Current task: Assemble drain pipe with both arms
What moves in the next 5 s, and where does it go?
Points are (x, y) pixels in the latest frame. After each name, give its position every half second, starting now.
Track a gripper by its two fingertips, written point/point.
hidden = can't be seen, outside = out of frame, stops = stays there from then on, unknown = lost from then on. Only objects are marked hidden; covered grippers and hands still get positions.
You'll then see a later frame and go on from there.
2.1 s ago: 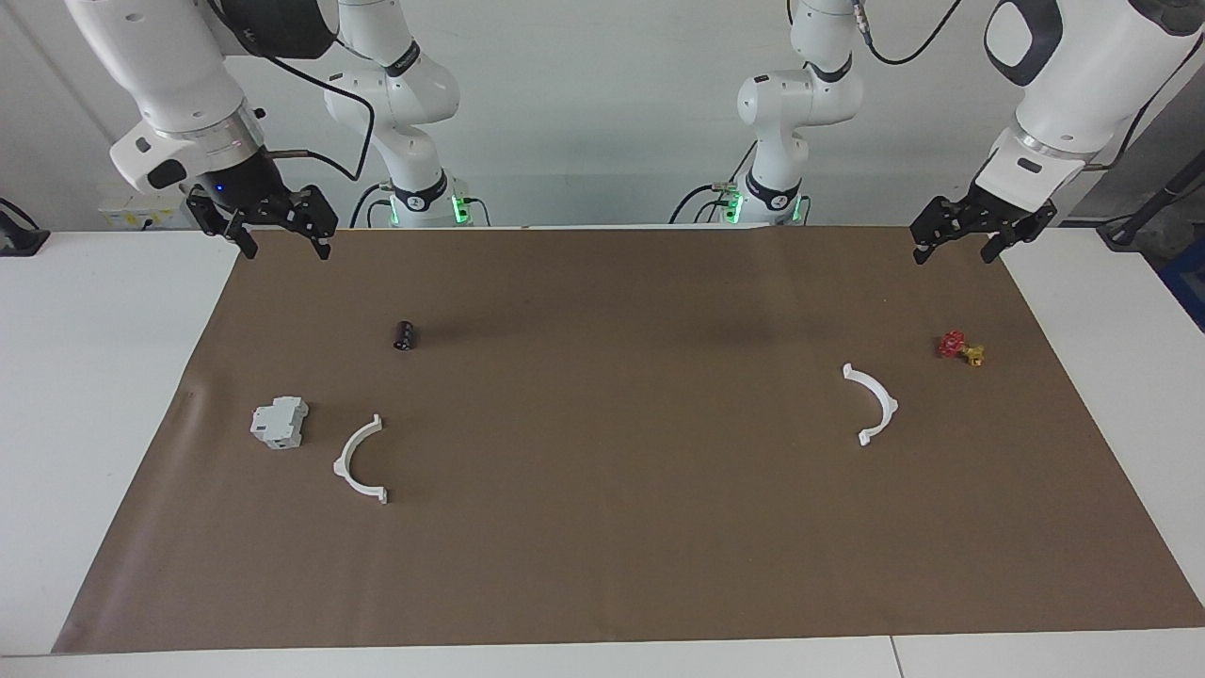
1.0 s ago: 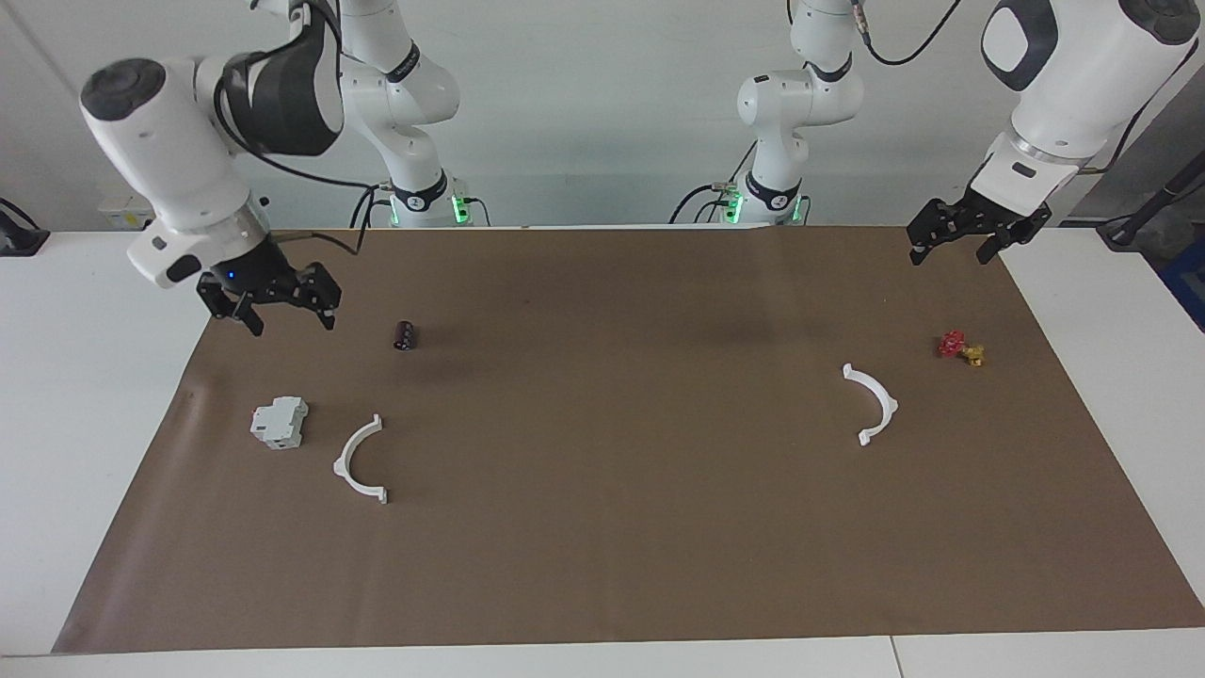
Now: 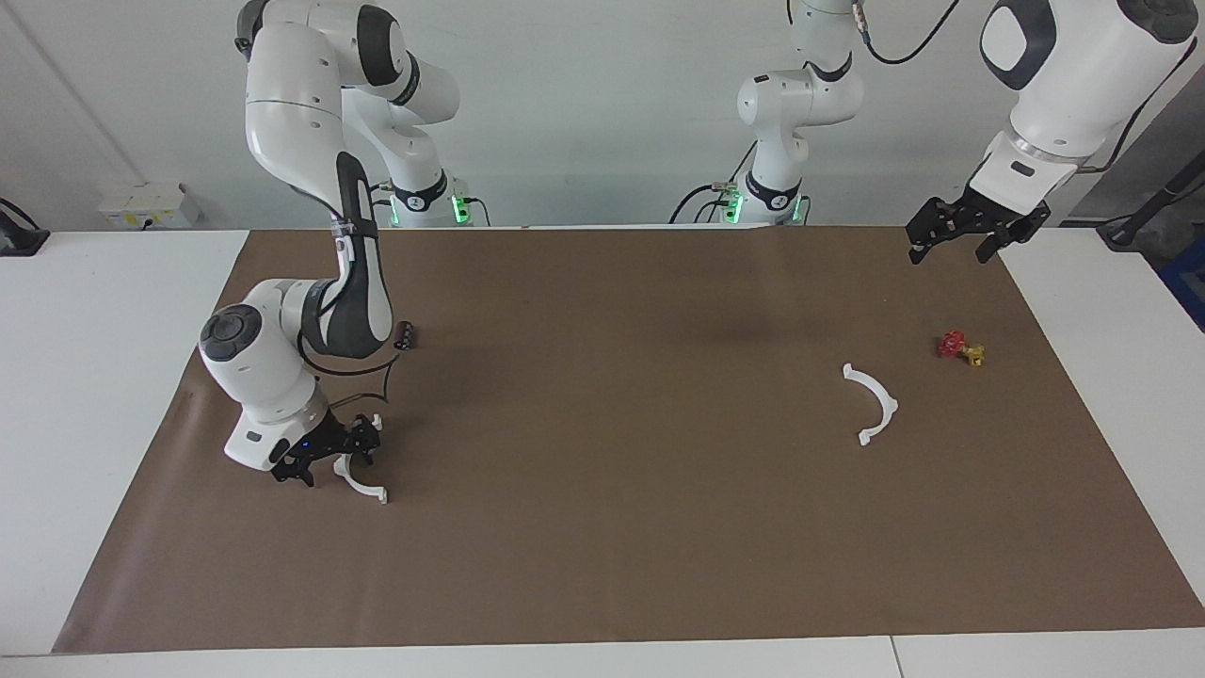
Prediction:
white half-ring pipe clamp: (360, 458) (360, 458) (401, 454) (498, 437) (585, 417) (611, 412) stops
robot's left gripper: (922, 257)/(984, 255) (921, 257)/(984, 255) (921, 257)/(983, 256) (921, 258)/(983, 256) (920, 259)/(982, 257) (919, 260)/(981, 258) (919, 261)/(981, 259) (919, 261)/(981, 259) (912, 273)/(973, 271) (912, 290)/(970, 287) (895, 340)/(950, 336)
robot's right gripper: (311, 481)/(365, 461) (333, 476)/(347, 470) (348, 472)/(361, 468) (490, 443)/(502, 441) (571, 423)/(583, 421) (586, 420)/(597, 418) (589, 418)/(602, 417) (572, 411)/(622, 405) (471, 394)/(532, 393) (347, 350)/(412, 352) (281, 291)/(345, 294)

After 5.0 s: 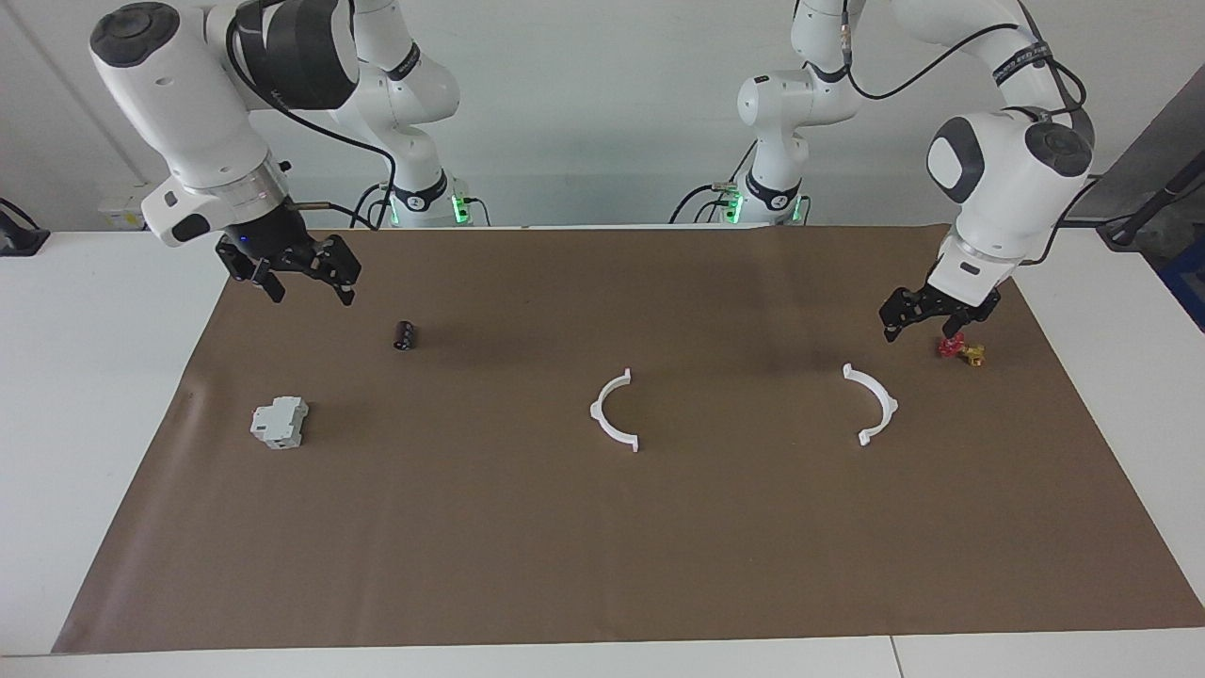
robot's left gripper: (897, 335)/(951, 331) (893, 379)/(941, 369) (883, 397)/(929, 388) (880, 406)/(923, 393) (877, 411)/(920, 398) (873, 409)/(920, 402) (875, 408)/(922, 403) (870, 407)/(916, 401) (860, 409)/(907, 402) (869, 409)/(912, 401) (879, 411)/(890, 409)
robot's right gripper: (281, 296)/(346, 299) (283, 261)/(347, 262) (257, 245)/(324, 245) (250, 246)/(317, 247) stops

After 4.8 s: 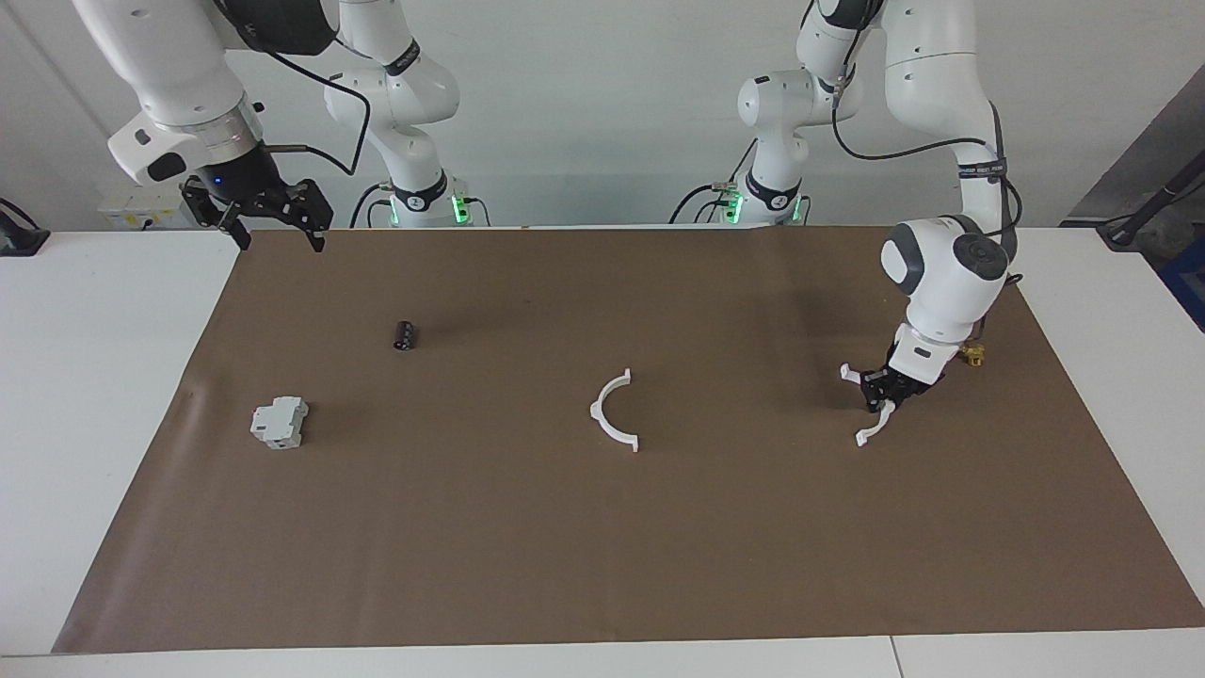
white half-ring pipe clamp: (870, 403) (863, 408) (810, 410) (807, 392) (787, 382) (747, 388) (705, 395) (684, 402) (667, 405) stops
robot's left gripper: (876, 411)/(899, 407) (878, 411)/(888, 410) (821, 413)/(832, 412) (824, 387)/(836, 385) (806, 382)/(817, 380) (768, 387)/(779, 385) (718, 397)/(729, 395) (696, 405)/(707, 404) (674, 408)/(685, 407) stops

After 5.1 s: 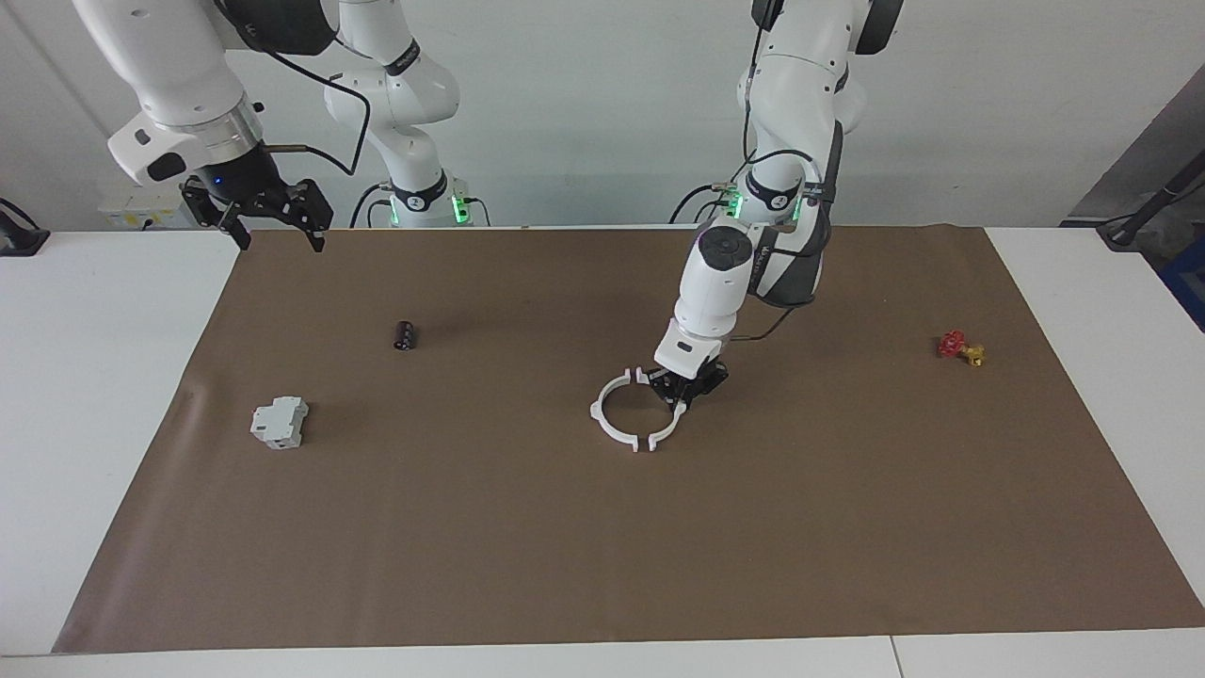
robot's left gripper: (673, 410)/(683, 409) (668, 410)/(679, 408) (665, 408)/(675, 407) (666, 409)/(677, 407) (667, 409)/(677, 408) (666, 409)/(678, 408) (657, 410)/(693, 405) (656, 405)/(699, 398) (678, 415)/(721, 404) (701, 419)/(739, 410) (701, 417)/(739, 408)

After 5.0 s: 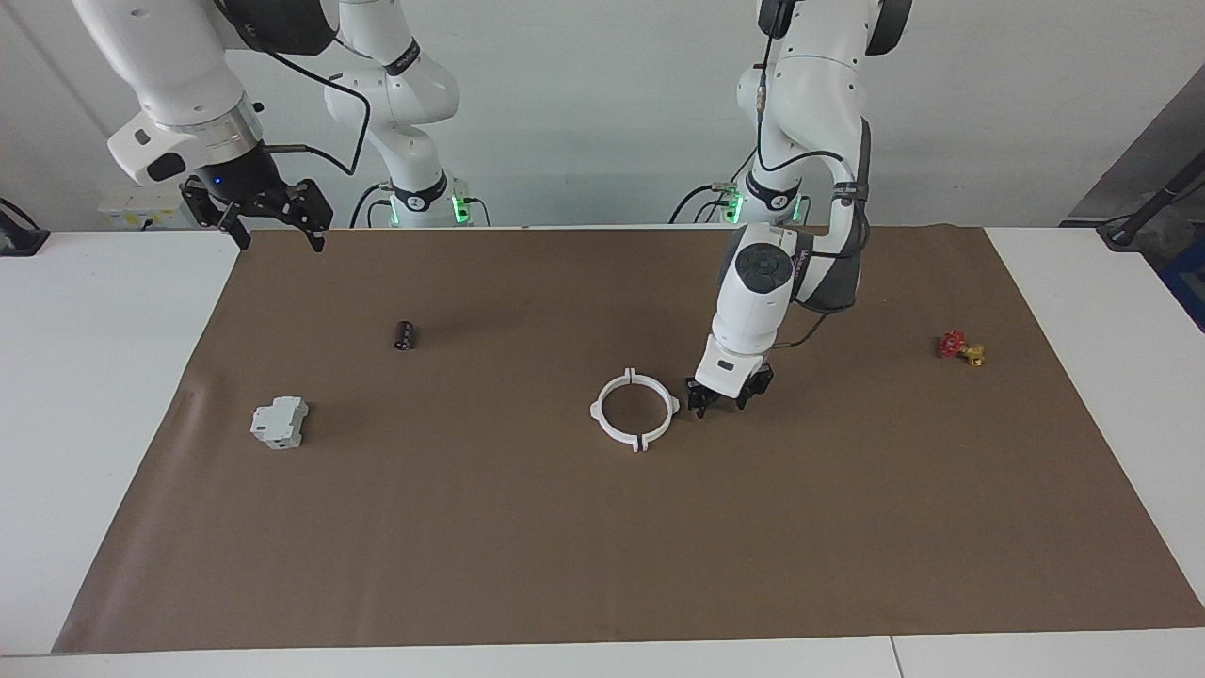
robot's left gripper: (701, 417)/(739, 408) (743, 412)/(783, 405) (767, 408)/(808, 402) (766, 408)/(808, 402) (767, 407)/(809, 402) (856, 364)/(907, 362) (905, 308)/(965, 303) (903, 261)/(962, 257) (916, 239)/(977, 238) (919, 240)/(980, 240) (914, 227)/(975, 227)

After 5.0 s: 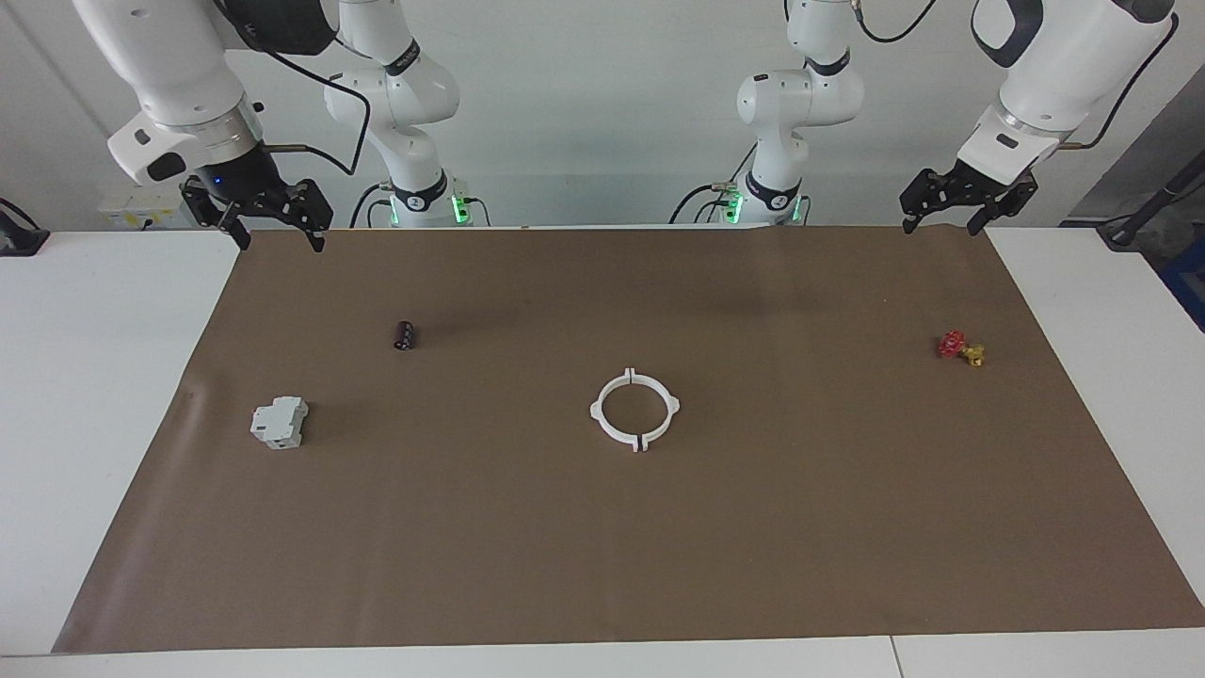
robot's left gripper: (914, 227)/(975, 227) (914, 226)/(975, 227) (916, 233)/(977, 234) (911, 236)/(972, 236) (889, 236)/(952, 240) (895, 239)/(958, 242) (897, 241)/(960, 243) (896, 251)/(958, 253) (905, 242)/(969, 244) stops

